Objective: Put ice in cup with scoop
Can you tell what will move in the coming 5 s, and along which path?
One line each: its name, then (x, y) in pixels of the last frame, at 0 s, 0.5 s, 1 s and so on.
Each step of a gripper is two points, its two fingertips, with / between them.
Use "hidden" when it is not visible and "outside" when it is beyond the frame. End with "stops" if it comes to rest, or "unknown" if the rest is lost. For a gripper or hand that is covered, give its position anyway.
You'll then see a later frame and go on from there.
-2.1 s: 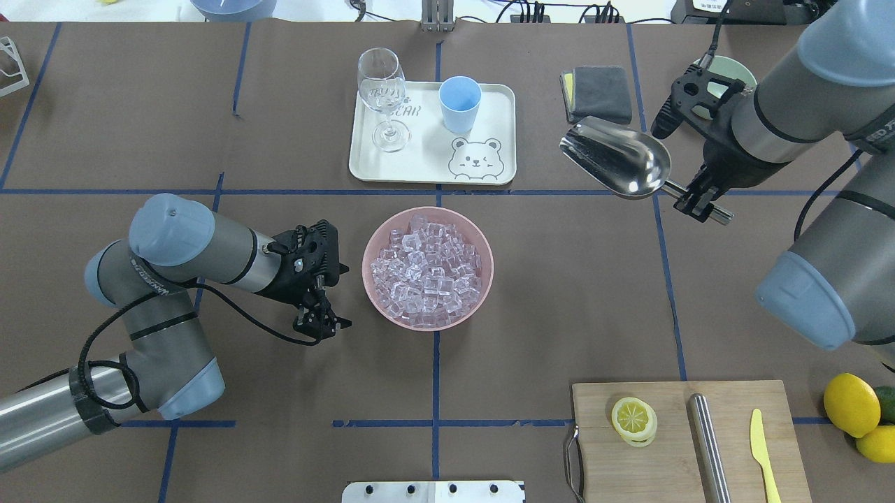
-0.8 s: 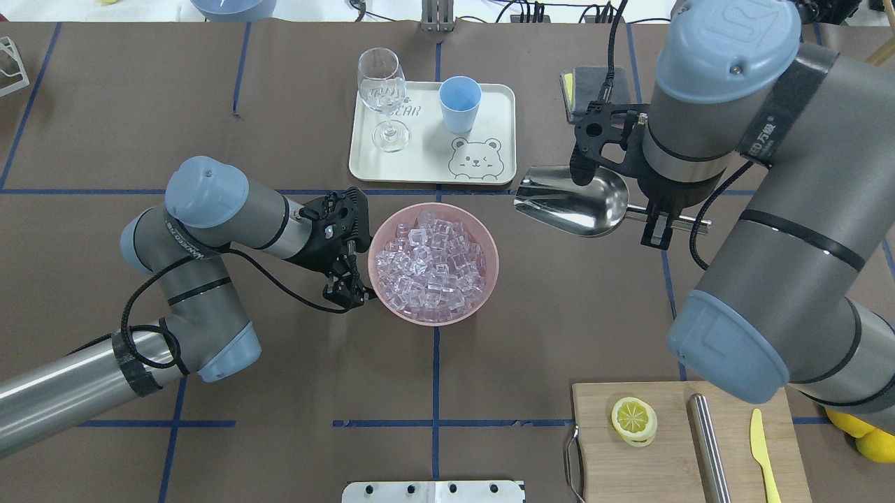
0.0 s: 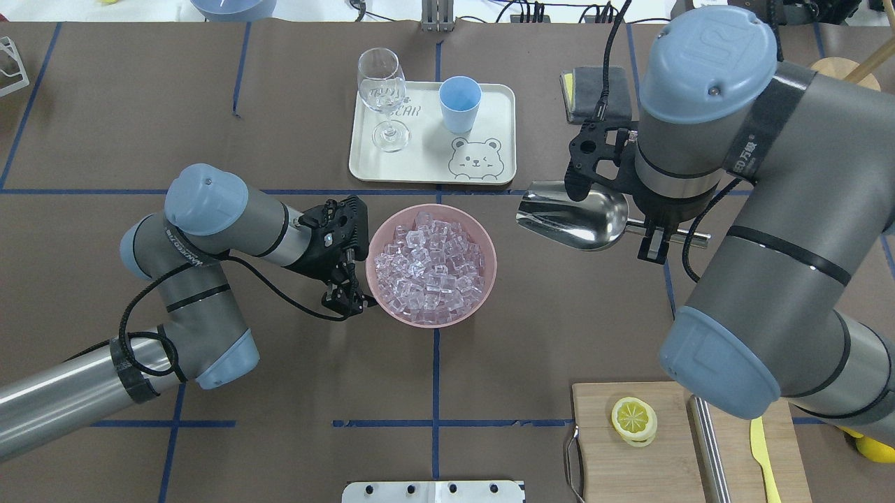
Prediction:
metal scoop: (589, 219) (580, 228) (570, 237) (553, 247) (542, 251) (527, 249) (521, 251) (504, 261) (497, 264) (489, 266) (475, 267)
robot's left gripper: (374, 254)/(376, 304) (373, 263)/(374, 312) (375, 264)/(375, 314) (377, 269)/(377, 319) (378, 273)/(377, 323) stops
robot's right gripper: (653, 245)/(657, 231) (648, 251)/(651, 237) (634, 250)/(637, 235) (610, 246)/(611, 232) (596, 242)/(595, 227) (578, 237)/(577, 222) (583, 244)/(580, 229) (570, 255)/(568, 240) (565, 259)/(562, 244) (559, 268)/(556, 253) (541, 268)/(538, 254)

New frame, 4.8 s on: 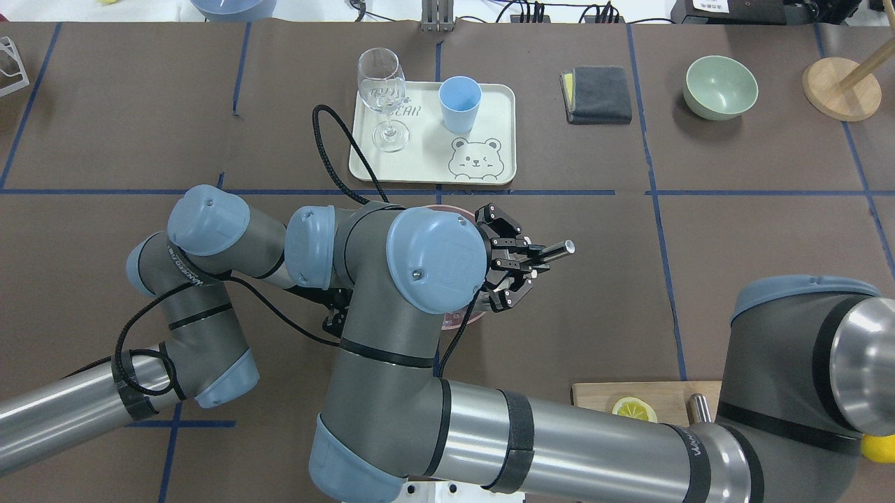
metal scoop: (478, 267) (467, 267) (463, 267) (466, 270) (468, 271) (471, 273) (469, 272) (465, 271) (467, 266) (472, 257) (475, 239)
robot's right gripper: (545, 268)/(542, 254) (531, 269)/(528, 255) (522, 269)/(520, 255) (530, 274)/(528, 260) (531, 277)/(529, 264) (542, 278)/(541, 265) (538, 276)/(538, 262) (530, 280)/(531, 267) (528, 281)/(529, 268) (530, 276)/(532, 264) (530, 266)/(532, 254)

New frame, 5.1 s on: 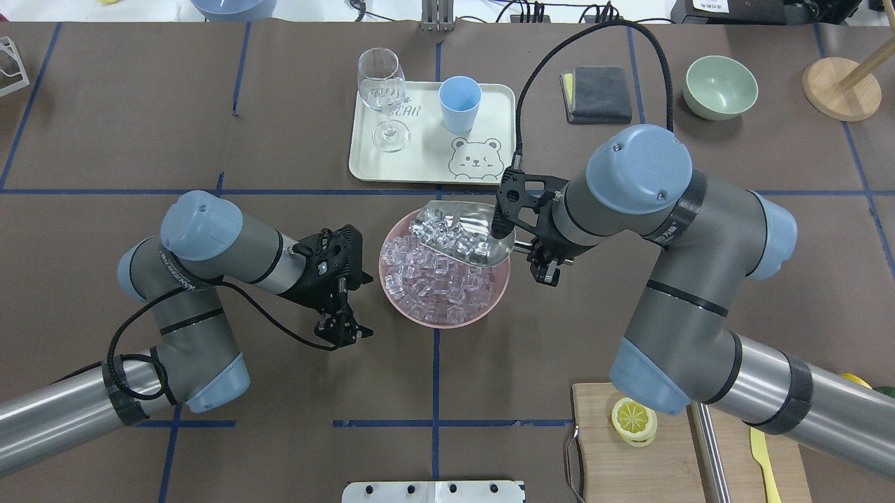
metal scoop: (475, 235) (487, 215) (537, 158) (554, 141) (559, 135) (561, 131) (558, 131) (534, 107) (524, 109) (513, 116) (502, 115)
robot's left gripper: (371, 283)/(371, 333) (365, 279)/(365, 329) (311, 234)/(317, 283) (242, 147)/(263, 190) (174, 109)/(206, 147) (156, 117)/(188, 155) (111, 105)/(149, 140) (94, 103)/(134, 137) (83, 104)/(125, 136) (77, 105)/(121, 136) (74, 110)/(118, 140)
robot's right gripper: (532, 261)/(534, 248) (550, 227)/(553, 215) (587, 204)/(592, 192) (599, 192)/(607, 181) (601, 189)/(609, 179) (601, 186)/(610, 177) (591, 180)/(600, 171) (565, 154)/(575, 146) (558, 153)/(568, 145) (548, 168)/(557, 160) (528, 157)/(537, 149)

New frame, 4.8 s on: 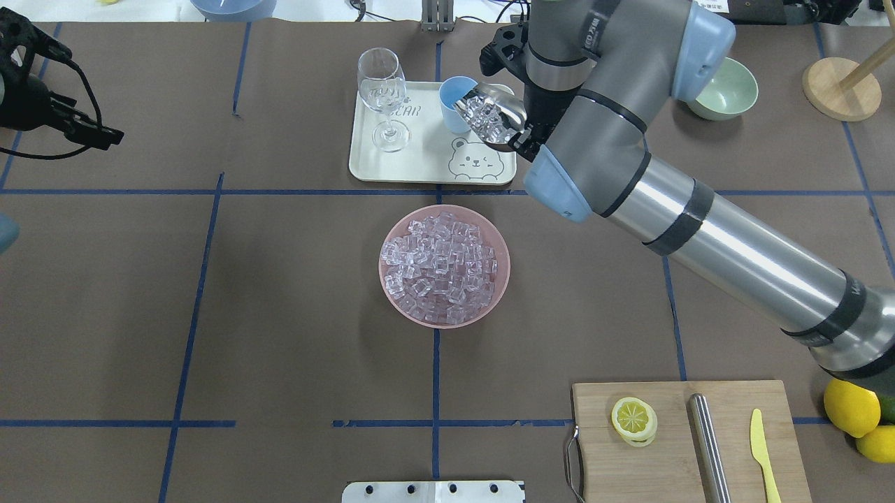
metal scoop: (501, 119) (504, 106) hidden hidden hidden hidden hidden hidden (615, 95) (677, 89) (732, 108)
robot's right gripper: (532, 163)/(541, 155) (535, 145)/(544, 138) (542, 129)/(552, 121) (556, 124)/(565, 115) (555, 113)/(564, 104) (565, 106)/(574, 96) (578, 98)/(585, 87) (598, 104)/(605, 94) (659, 126)/(666, 116) (740, 128)/(748, 118) (778, 151)/(787, 142)

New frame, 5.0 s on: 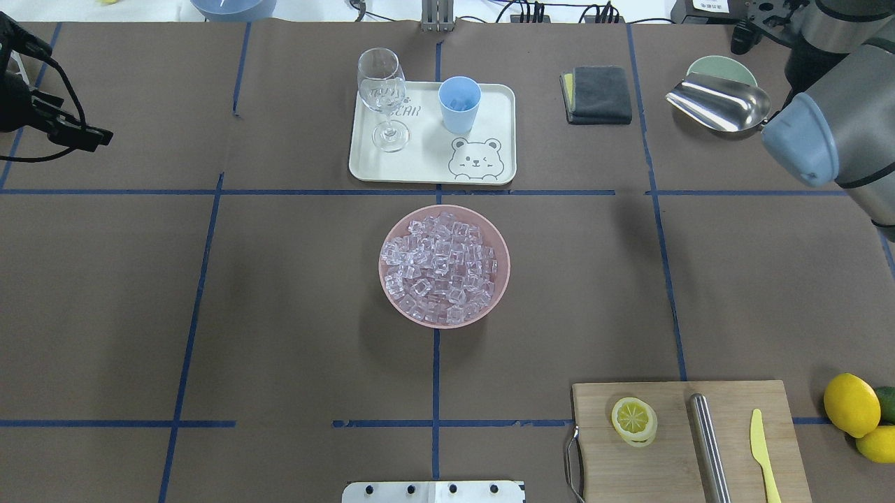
metal scoop: (731, 106) (764, 149) (787, 182) (773, 242) (758, 265) (748, 276) stops
robot's left gripper: (63, 106)/(108, 138) (60, 108)/(106, 140) (61, 109)/(106, 141) (60, 111)/(106, 142) (61, 110)/(107, 142) (61, 111)/(107, 142) (60, 111)/(106, 143) (11, 116)/(61, 139) outside outside outside
robot's right gripper: (778, 150)/(787, 141) (785, 197)/(798, 193) (793, 255)/(807, 255) (771, 311)/(784, 312) (763, 324)/(776, 325) (746, 327)/(761, 327) (726, 311)/(770, 311) (808, 233)/(866, 230) outside outside outside

